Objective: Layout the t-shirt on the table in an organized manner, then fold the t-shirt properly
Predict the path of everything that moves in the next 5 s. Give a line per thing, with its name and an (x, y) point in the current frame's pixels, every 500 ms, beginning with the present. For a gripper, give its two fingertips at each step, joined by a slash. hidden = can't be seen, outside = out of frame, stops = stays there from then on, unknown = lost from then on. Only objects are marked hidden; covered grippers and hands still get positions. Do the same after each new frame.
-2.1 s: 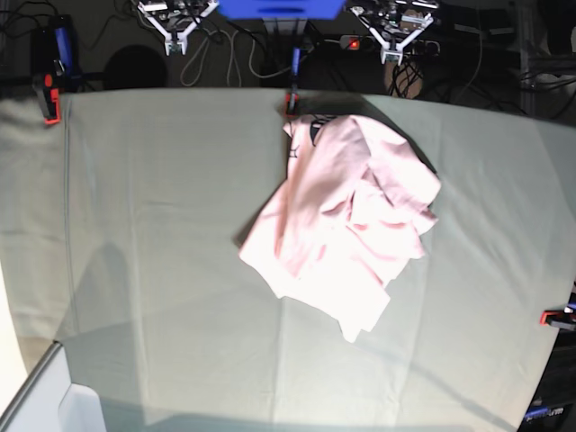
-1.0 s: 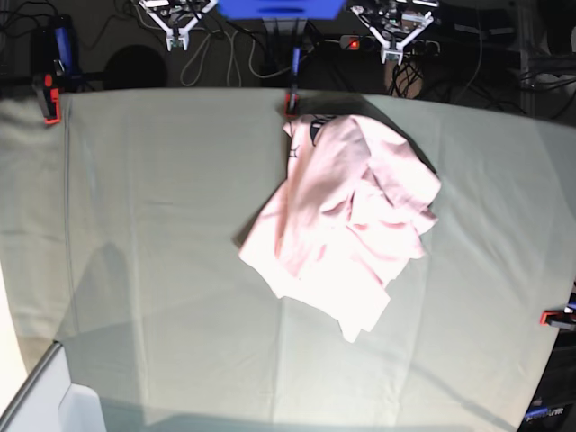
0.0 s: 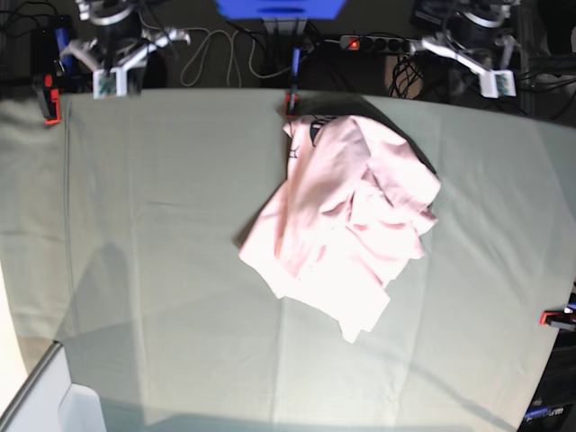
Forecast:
pink t-shirt: (343, 220) (343, 220) (343, 220) (343, 220) (343, 220) (343, 220) (342, 222) (301, 230) (227, 244) (217, 241) (214, 238)
robot's left gripper: (453, 91)/(453, 91) (473, 142)/(465, 143) (489, 169)/(457, 175) (494, 171)/(462, 178) (504, 165)/(473, 173) (498, 161)/(467, 169) (498, 161)/(468, 170) (498, 164)/(468, 173) (465, 185)/(434, 194) (412, 219)/(380, 225) (401, 251)/(372, 260)
robot's right gripper: (136, 94)/(135, 94) (172, 179)/(171, 179) (217, 235)/(216, 235) (264, 273)/(228, 274) (316, 250)/(275, 259) (320, 262)/(279, 271) (317, 242)/(280, 253) (239, 265)/(236, 265) (70, 239)/(68, 237) (61, 215)/(59, 213) (65, 198)/(63, 197)

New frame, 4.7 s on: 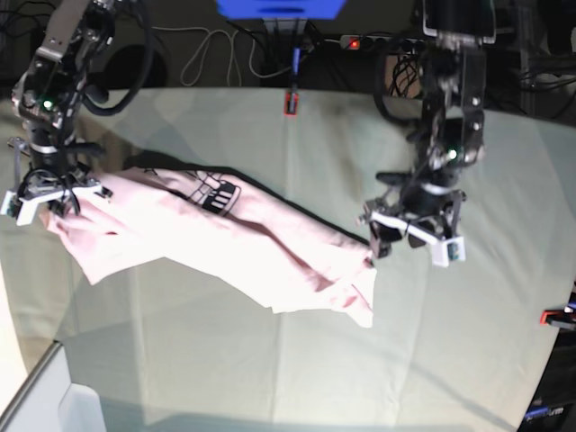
pink t-shirt: (216, 240) (212, 237) (218, 243) (223, 249) (228, 247) (236, 215) (244, 192) (248, 186) stops
robot's left gripper: (410, 242)/(379, 250) (388, 249)/(359, 258) (363, 248)/(346, 251) (362, 255)/(360, 255) (458, 273)/(456, 273) (460, 175)/(458, 175) (451, 151)/(449, 151) (444, 151)/(442, 151) (431, 141)/(429, 142) (446, 155)/(416, 171) (286, 236)/(246, 242)
robot's right gripper: (62, 209)/(60, 208) (67, 196)/(65, 195) (68, 195)/(65, 194) (61, 205)/(59, 204) (43, 234)/(41, 232) (54, 169)/(52, 168) (89, 143)/(75, 138) (115, 178)/(86, 177) (120, 180)/(91, 182) (113, 179)/(84, 180) (80, 177)/(51, 178)

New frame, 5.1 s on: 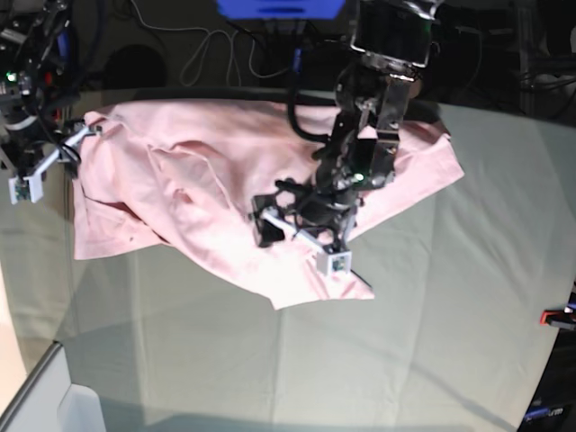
robot's left gripper: (297, 236)/(258, 240) (275, 243)/(235, 246) (283, 242)/(249, 246) (258, 236)/(257, 237) (292, 229)/(291, 229) (330, 189)/(328, 189) (326, 182)/(314, 183) (347, 180)/(346, 181) (352, 146)/(351, 146) (357, 145)/(356, 145) (357, 145)/(356, 145)
robot's right gripper: (74, 172)/(46, 173) (71, 169)/(43, 169) (76, 168)/(49, 168) (75, 173)/(48, 173) (76, 174)/(48, 173) (78, 180)/(47, 179) (79, 180)/(48, 179) (79, 179)/(48, 178) (78, 190)/(45, 189) (89, 204)/(57, 201) (94, 203)/(75, 202)

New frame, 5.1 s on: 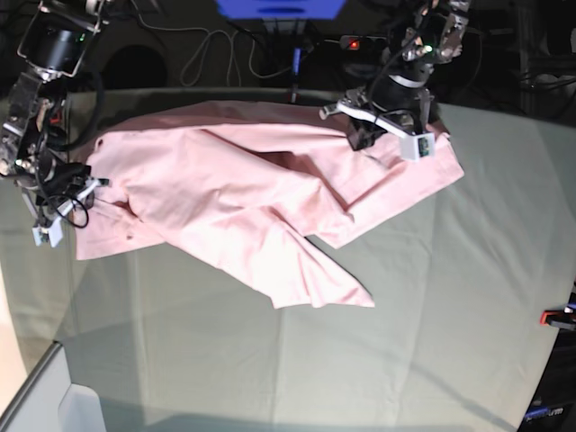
pink t-shirt: (253, 183) (254, 187) (281, 252) (273, 348) (253, 391) (253, 352) (279, 270) (281, 232) (268, 221) (257, 214) (257, 214)
robot's left gripper: (357, 145)/(356, 145) (370, 200)/(369, 200) (375, 349)/(374, 349) outside outside (485, 349)/(485, 350) (495, 183)/(495, 184) (479, 125)/(479, 126) (465, 126)/(465, 126) (462, 110)/(454, 119) (444, 115)/(426, 134)
robot's right gripper: (89, 200)/(77, 199) (63, 231)/(61, 231) (49, 365)/(47, 365) outside outside (75, 309)/(73, 309) (120, 172)/(118, 172) (116, 130)/(114, 130) (103, 105)/(88, 100) (119, 66)/(107, 58) (113, 72)/(96, 61)

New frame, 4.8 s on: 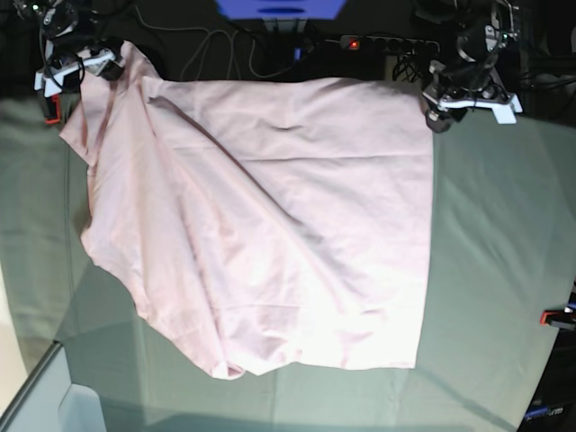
pink t-shirt: (257, 214) (257, 214) (258, 207) (281, 206) (286, 205) (285, 205) (285, 205) (285, 205) (285, 205) (281, 207) (267, 211)
robot's left gripper: (450, 111)/(436, 128) (424, 130)/(409, 144) (446, 127)/(445, 128) (492, 136)/(491, 137) (485, 126)/(477, 137) (507, 158)/(494, 175) (526, 166)/(514, 183) (521, 160)/(510, 178) (477, 210)/(465, 227) (440, 212)/(428, 230) (440, 212)/(426, 227)
robot's right gripper: (117, 71)/(100, 60) (113, 75)/(96, 64) (96, 82)/(79, 71) (71, 79)/(54, 66) (74, 186)/(45, 179) (123, 289)/(97, 284) (144, 298)/(116, 295) (154, 271)/(134, 269) (145, 262)/(143, 262) (97, 249)/(96, 249) (38, 270)/(37, 269)

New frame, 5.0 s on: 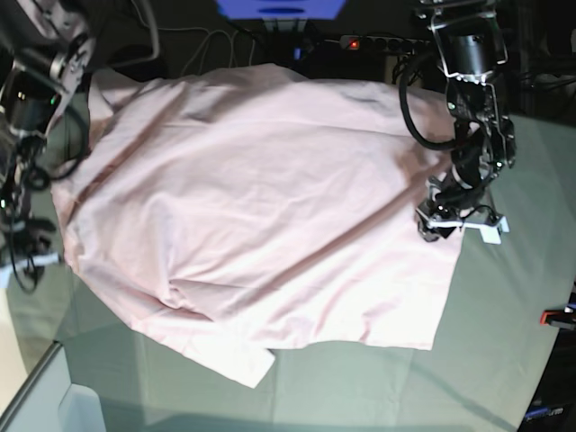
robot's left gripper: (440, 212)/(426, 227) (442, 205)/(428, 220) (446, 196)/(431, 211) (446, 196)/(432, 211) (447, 196)/(432, 211) (454, 199)/(438, 214) (507, 150)/(486, 167) (503, 80)/(480, 98) (498, 99)/(475, 118) (500, 80)/(475, 94) (499, 99)/(472, 111)
robot's right gripper: (38, 270)/(37, 269) (80, 306)/(63, 300) (99, 288)/(79, 281) (106, 269)/(97, 267) (52, 256)/(51, 255) (51, 273)/(35, 263) (30, 238)/(10, 228) (72, 171)/(50, 164) (75, 149)/(53, 144) (87, 121)/(65, 118) (87, 120)/(65, 118)

